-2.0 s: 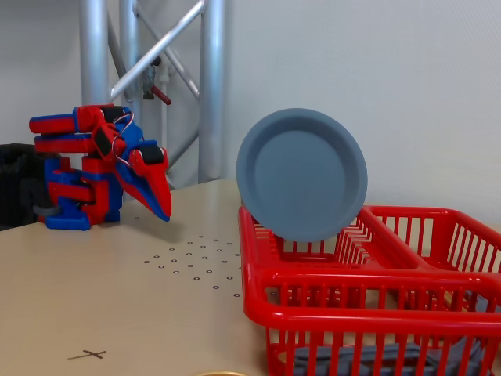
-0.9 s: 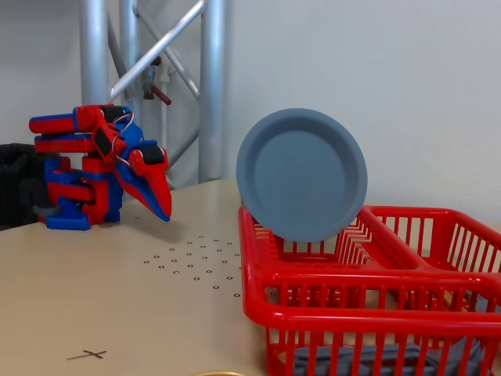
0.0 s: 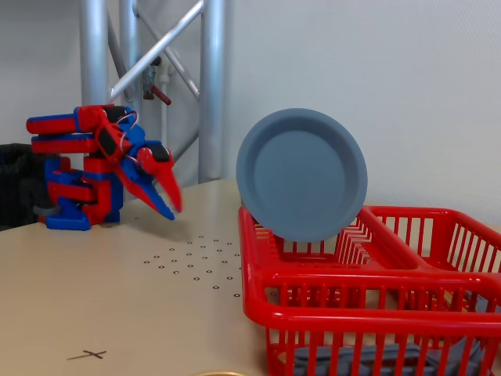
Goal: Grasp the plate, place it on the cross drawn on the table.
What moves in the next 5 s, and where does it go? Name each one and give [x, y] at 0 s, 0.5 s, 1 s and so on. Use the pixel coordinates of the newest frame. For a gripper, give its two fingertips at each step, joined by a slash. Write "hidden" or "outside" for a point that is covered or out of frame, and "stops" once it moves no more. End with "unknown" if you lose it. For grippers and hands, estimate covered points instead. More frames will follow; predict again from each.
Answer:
grey-blue plate: [301, 175] [301, 175] [301, 175] [301, 175] [301, 175] [301, 175] [302, 175] [304, 173] [308, 167] [304, 160] [265, 156]
gripper: [175, 220]/[181, 216] [178, 198]/[204, 184] [206, 150]/[228, 144] [214, 158]/[232, 154] [230, 166]/[246, 164] [252, 173]/[263, 171] [260, 186]/[268, 184] [273, 179]/[275, 178] [272, 178]/[272, 178] [264, 174]/[265, 173] [250, 144]/[251, 144]

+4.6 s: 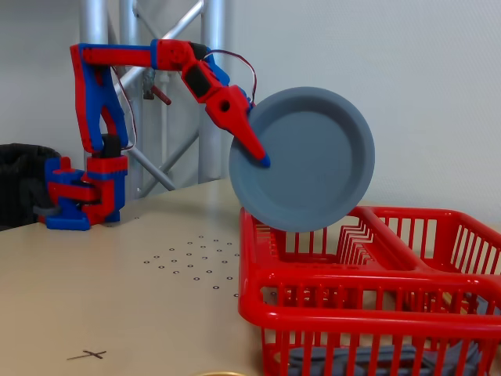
grey-blue plate: [302, 159] [256, 156] [210, 153] [123, 188] [103, 266] [96, 302] [99, 338] stops
gripper: [265, 170]/[265, 169] [244, 140]/[244, 140] [194, 138]/[194, 139] [118, 163]/[119, 163] [101, 229]/[102, 229] [91, 280]/[95, 280] [89, 303]/[113, 304] [119, 259]/[124, 259] [185, 218]/[185, 218] [215, 178]/[215, 178] [195, 199]/[195, 199]

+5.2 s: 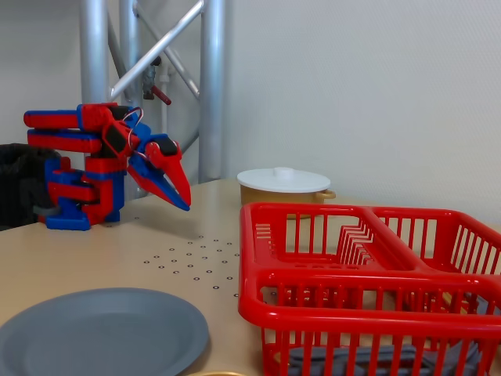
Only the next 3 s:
gripper: [190, 207]/[190, 207] [178, 218]/[178, 218] stops

